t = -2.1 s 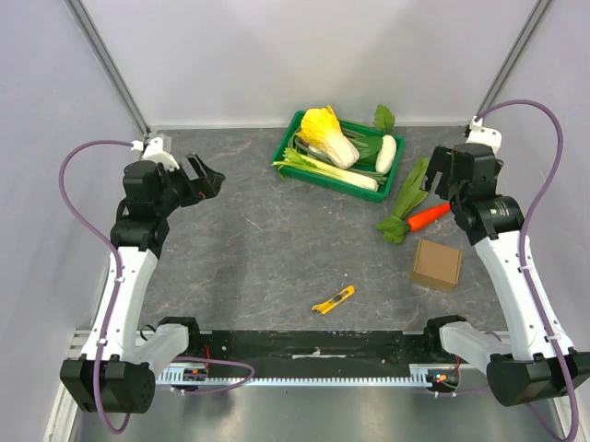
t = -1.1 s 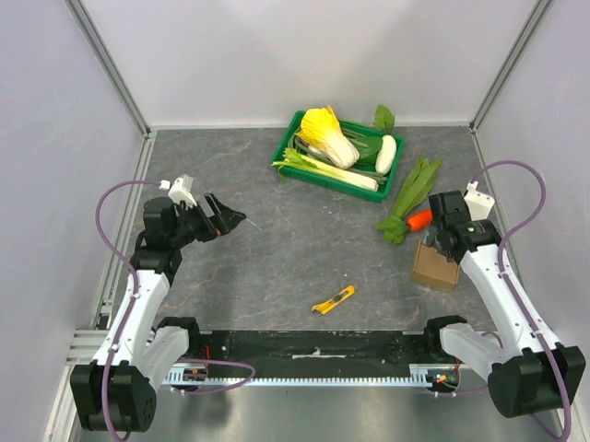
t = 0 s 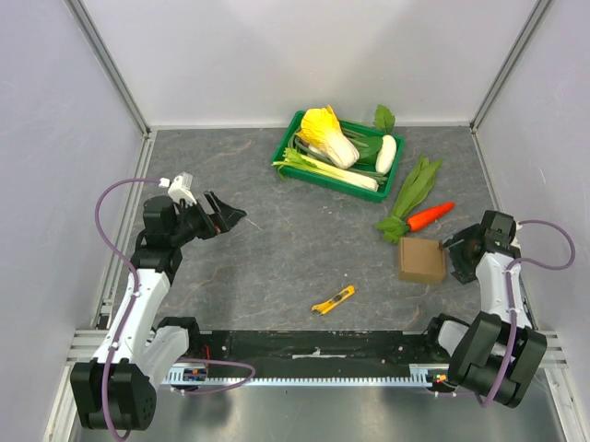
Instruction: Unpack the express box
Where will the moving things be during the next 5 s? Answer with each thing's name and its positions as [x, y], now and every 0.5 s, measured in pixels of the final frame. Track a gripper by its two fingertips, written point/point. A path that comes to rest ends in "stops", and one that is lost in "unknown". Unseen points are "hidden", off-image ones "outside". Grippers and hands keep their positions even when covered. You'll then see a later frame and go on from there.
brown cardboard box: [421, 260] [386, 261] [362, 242] [349, 233] [350, 233] [346, 236] [333, 248] [324, 259] [322, 259] [311, 246] [299, 230]
robot's left gripper: [224, 218]/[244, 212] [224, 218]/[244, 211] [227, 221]/[245, 213] [231, 224]/[248, 216] [249, 224]/[266, 216] [278, 232]/[292, 230] [274, 247]/[287, 244] [275, 257]/[290, 254] [284, 258]/[298, 255] [262, 248]/[281, 242] [255, 251]/[274, 242]
robot's right gripper: [439, 248]/[451, 271] [391, 253]/[404, 273] [349, 241]/[367, 256] [357, 229]/[382, 241] [381, 218]/[387, 220] [371, 216]/[377, 216] [329, 231]/[335, 230] [329, 218]/[353, 218] [338, 263]/[360, 264] [302, 256]/[321, 258] [305, 238]/[331, 230]

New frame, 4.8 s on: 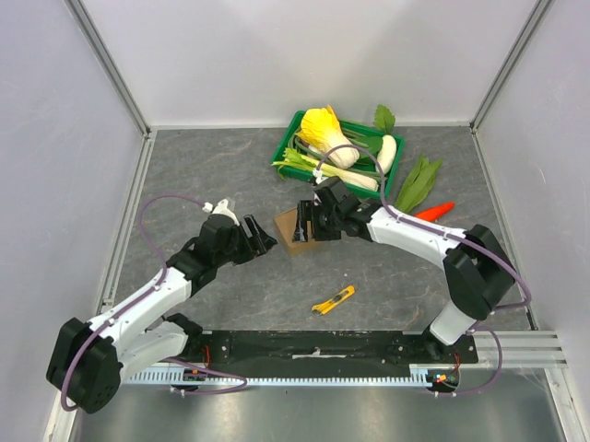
brown cardboard box: [299, 230] [299, 230] [300, 228] [301, 226] [301, 225] [302, 224] [306, 222] [308, 220] [294, 219] [260, 223] [251, 228]
robot's left gripper: [257, 249]/[275, 241] [250, 247]/[270, 236] [262, 242]/[280, 231] [268, 243]/[286, 233] [272, 240]/[289, 230] [275, 236]/[292, 226] [282, 232]/[298, 221] [294, 226]/[305, 217] [282, 221]/[296, 213] [230, 224]/[250, 220] [209, 230]/[230, 231]
robot's right gripper: [294, 240]/[315, 238] [301, 218]/[328, 205] [305, 221]/[321, 214] [314, 215]/[322, 214] [316, 214]/[318, 214] [317, 215]/[318, 215] [323, 213]/[324, 214] [326, 213]/[327, 213] [331, 207]/[347, 216] [345, 191]/[366, 196] [350, 203]/[371, 208]

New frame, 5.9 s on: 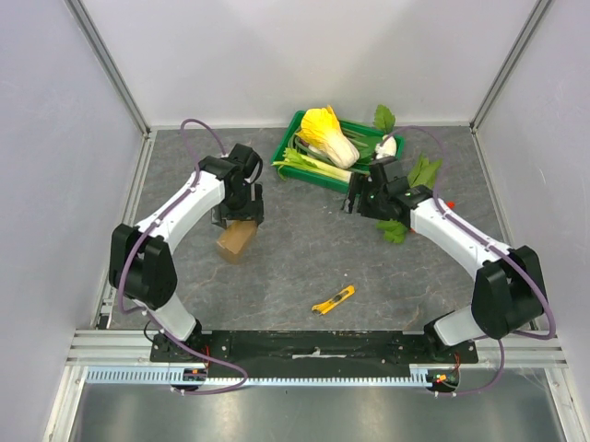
brown cardboard box: [237, 238] [235, 237] [236, 237] [242, 241] [245, 242] [248, 239] [251, 235] [252, 237] [253, 240] stops
robot's left gripper: [228, 227]/[257, 225] [200, 219]/[226, 207] [202, 250]/[214, 238] [219, 251]/[229, 239] [189, 243]/[207, 225] [177, 243]/[194, 223] [179, 244]/[197, 224] [193, 246]/[209, 227] [197, 248]/[212, 229] [200, 243]/[215, 225] [227, 247]/[243, 234]
robot's right gripper: [342, 209]/[366, 213] [283, 231]/[310, 225] [268, 233]/[278, 229] [257, 224]/[275, 217] [232, 226]/[261, 212] [231, 240]/[259, 227] [241, 234]/[261, 230] [244, 236]/[261, 240] [258, 236]/[281, 234] [289, 218]/[317, 212] [328, 246]/[356, 240]

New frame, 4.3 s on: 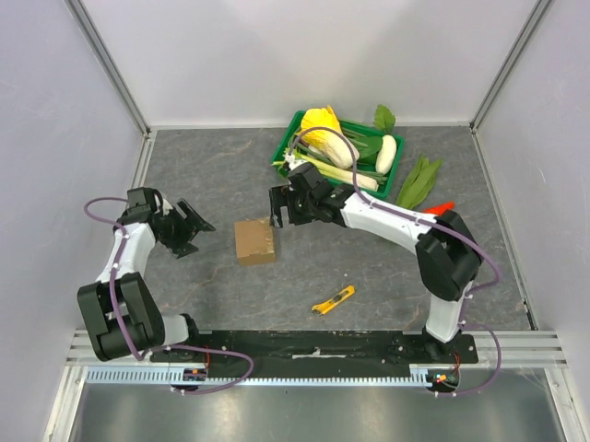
yellow utility knife: [334, 300] [334, 300] [334, 300] [334, 300] [334, 300] [334, 300] [334, 300] [333, 298] [326, 282] [315, 260] [295, 257]
robot's left gripper: [198, 247]/[213, 229] [214, 246]/[229, 230] [237, 240]/[255, 233] [239, 245]/[257, 240] [231, 247]/[250, 241] [230, 248]/[249, 241] [229, 249]/[248, 242] [228, 249]/[248, 242] [231, 251]/[250, 244] [248, 250]/[264, 242] [273, 235]/[285, 230]
robot's right gripper: [273, 222]/[299, 217] [315, 231]/[341, 225] [336, 259]/[363, 257] [331, 280]/[357, 293] [325, 279]/[346, 298] [332, 287]/[350, 304] [336, 291]/[349, 303] [342, 293]/[345, 296] [333, 274]/[338, 275] [312, 247]/[317, 246] [290, 246]/[294, 244]

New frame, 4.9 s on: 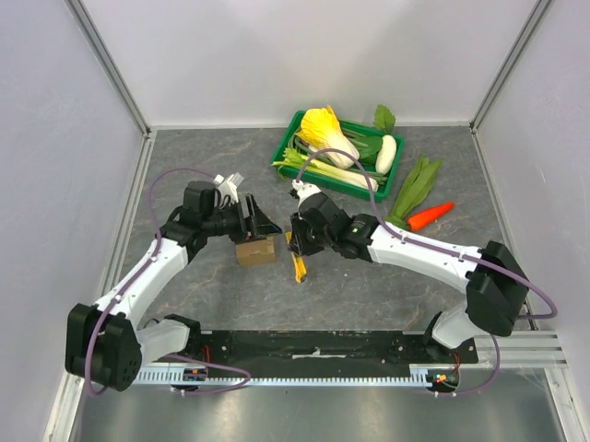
yellow utility knife: [296, 257] [293, 256] [293, 254] [302, 207] [307, 166] [308, 139] [303, 147] [293, 146] [288, 163] [291, 173] [292, 170]
robot's left gripper: [267, 236]/[281, 231] [284, 237]/[293, 233] [292, 232]/[292, 232] [295, 186]/[295, 186] [297, 142]/[297, 142] [293, 120]/[293, 120] [291, 129]/[291, 129] [296, 145]/[296, 146] [287, 154]/[290, 160] [290, 169]/[290, 169] [290, 172]/[290, 172]
robot's right gripper: [292, 246]/[296, 244] [287, 245]/[291, 243] [281, 245]/[300, 236] [306, 215]/[333, 210] [315, 186]/[337, 184] [307, 152]/[317, 151] [304, 145]/[306, 144] [303, 148]/[303, 148] [297, 163]/[297, 163] [298, 170]/[299, 170] [299, 163]/[304, 159]

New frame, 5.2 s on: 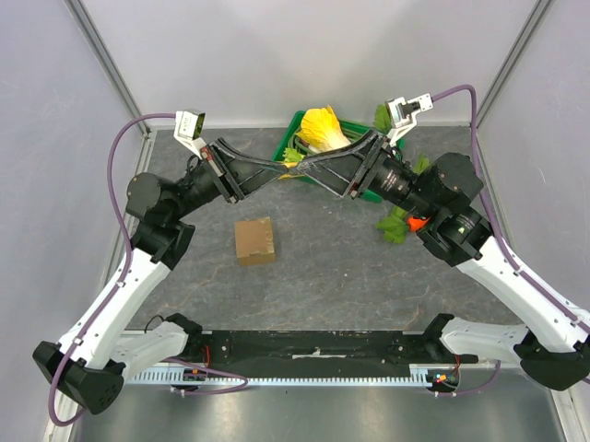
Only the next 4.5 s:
yellow utility knife: [292, 169] [298, 163] [303, 159] [302, 162] [306, 173] [312, 188] [312, 205] [306, 213] [300, 220] hidden
robot's left gripper: [286, 165]/[286, 165] [284, 160]/[284, 160] [286, 159]/[286, 159] [285, 160]/[285, 160] [283, 162]/[286, 165] [232, 201]/[252, 186] [233, 245]/[255, 232] [237, 251]/[258, 236] [246, 248]/[258, 239] [249, 248]/[260, 238]
robot's right gripper: [299, 163]/[303, 158] [291, 163]/[294, 161] [288, 165]/[292, 163] [291, 164]/[293, 163] [295, 163]/[295, 163] [318, 170]/[319, 169] [304, 212]/[305, 212] [297, 214]/[298, 213] [294, 219]/[295, 219] [284, 222]/[285, 222]

